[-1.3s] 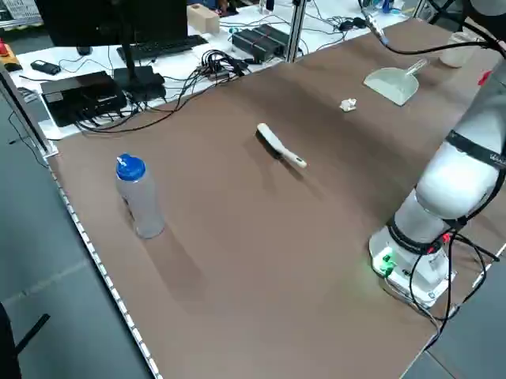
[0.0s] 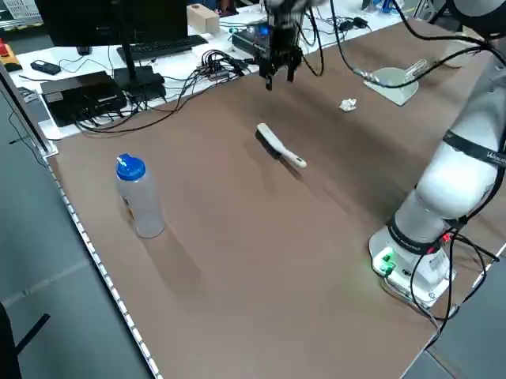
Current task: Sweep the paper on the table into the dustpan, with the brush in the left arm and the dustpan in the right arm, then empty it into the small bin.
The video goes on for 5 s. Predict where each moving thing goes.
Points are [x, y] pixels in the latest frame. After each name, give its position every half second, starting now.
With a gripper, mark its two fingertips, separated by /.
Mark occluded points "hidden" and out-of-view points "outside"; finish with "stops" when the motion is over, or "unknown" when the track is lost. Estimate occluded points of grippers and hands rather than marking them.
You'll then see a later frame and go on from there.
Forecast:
white brush with black bristles: [280, 145] [280, 145] [280, 145] [280, 145] [280, 145] [276, 137] [282, 123] [304, 103] [321, 97] [336, 100] [349, 105]
pale green dustpan: [395, 83] [395, 83] [395, 83] [395, 83] [395, 83] [395, 83] [395, 84] [397, 85] [395, 89] [391, 94] [383, 95]
robot's left gripper: [290, 81]/[270, 88] [303, 125]/[285, 133] [304, 151]/[290, 159] [303, 157]/[291, 163] [300, 161]/[292, 164] [296, 156]/[290, 158] [299, 138]/[293, 139] [324, 119]/[318, 120] [343, 104]/[338, 106] [363, 111]/[359, 113] [375, 120]/[371, 122]
robot's right gripper: outside [426, 33]/[446, 35] [421, 46]/[440, 49] [413, 57]/[431, 62] [411, 63]/[426, 67] [410, 65]/[424, 69] [412, 67]/[421, 69] [413, 67]/[419, 69] [410, 70]/[417, 72] [409, 75]/[415, 77] [409, 77]/[415, 79]

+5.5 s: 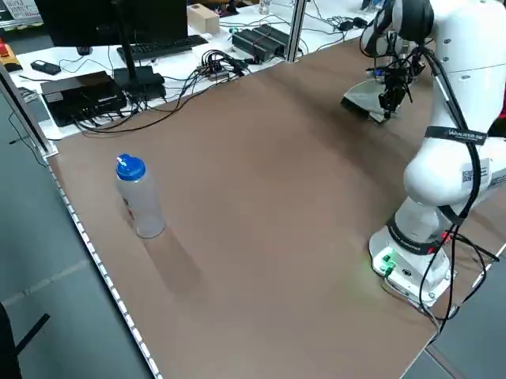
white brush with black bristles: [362, 110] [374, 98] [358, 90] [332, 84] [294, 78] [288, 100] [281, 122] [281, 127] [280, 131] stops
pale green dustpan: [376, 96] [376, 96] [379, 89] [381, 80] [379, 67] [378, 55] [378, 43] [380, 36] [381, 31] hidden hidden
crumpled white paper: hidden hidden hidden hidden [366, 63] [367, 52] [368, 41] hidden hidden hidden hidden
robot's left gripper: [391, 116]/[386, 117] [401, 108]/[398, 110] [394, 99]/[391, 100] [358, 88]/[355, 90] [325, 87]/[321, 89] [297, 107]/[292, 109] [306, 131]/[300, 133] [307, 136]/[302, 139] [304, 139]/[299, 141] [305, 141]/[300, 144] [306, 142]/[296, 146]
robot's right gripper: [405, 79]/[410, 82] [405, 80]/[410, 82] [407, 76]/[412, 79] [411, 62]/[415, 64] [408, 56]/[412, 58] [405, 54]/[408, 57] [409, 41]/[410, 43] [411, 31]/[409, 32] [411, 29]/[406, 29] [413, 25]/[407, 24] [425, 13]/[419, 11]

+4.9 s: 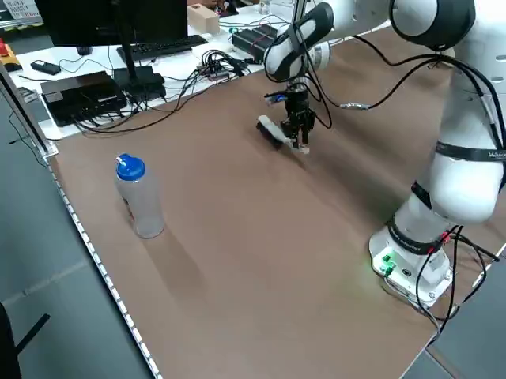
pale green dustpan: hidden hidden hidden [436, 8] [439, 11] [442, 14] [444, 17] [448, 18] [451, 19] [454, 20] [456, 20]
robot's left gripper: [306, 142]/[297, 147] [302, 124]/[285, 132] [286, 65]/[268, 72] [279, 30]/[259, 37] [296, 11]/[277, 20] [307, 2]/[287, 10] outside/[287, 5] outside/[289, 3] outside/[288, 0] outside outside
robot's right gripper: [421, 17]/[414, 15] [435, 5]/[428, 3] [444, 4]/[438, 2] [454, 1]/outside outside [461, 7]/[454, 5] [467, 8]/[460, 6] [471, 8]/[464, 6] [476, 12]/[469, 9] [481, 12]/[475, 9] [482, 12]/[475, 10]

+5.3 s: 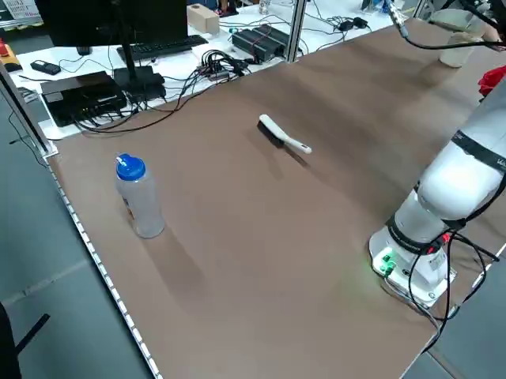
pale green dustpan: [457, 20] [458, 17] [460, 14] [461, 13] [462, 12] [462, 13] [464, 14] [467, 16] [467, 16] [466, 16] [462, 15]
robot's right gripper: [483, 12]/[477, 9] [487, 9]/[481, 6] [493, 2]/outside [495, 1]/outside outside [495, 2]/outside [496, 2]/outside [500, 4]/outside [500, 2]/outside outside outside

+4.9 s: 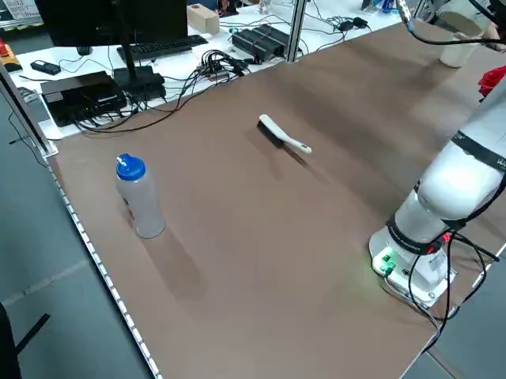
pale green dustpan: [465, 15] [449, 15] [435, 17] [430, 32] [423, 46] [416, 58] [415, 64] [415, 69] [414, 73] stops
robot's left gripper: outside outside outside outside outside outside outside outside outside outside/[271, 1] [294, 3]/[270, 10]
robot's right gripper: outside outside [473, 7]/[471, 9] [467, 18]/[469, 20] [455, 27]/[460, 28] [437, 38]/[443, 40] [434, 45]/[440, 46] [434, 52]/[440, 53] [432, 54]/[438, 55] [426, 49]/[443, 54] [440, 17]/[454, 19]

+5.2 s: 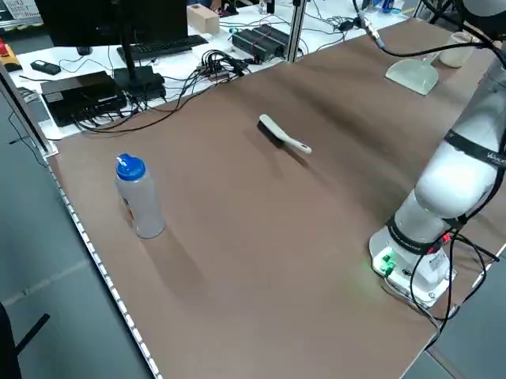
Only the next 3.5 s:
robot's right gripper: [443, 6]/[456, 8] outside outside outside outside outside outside outside

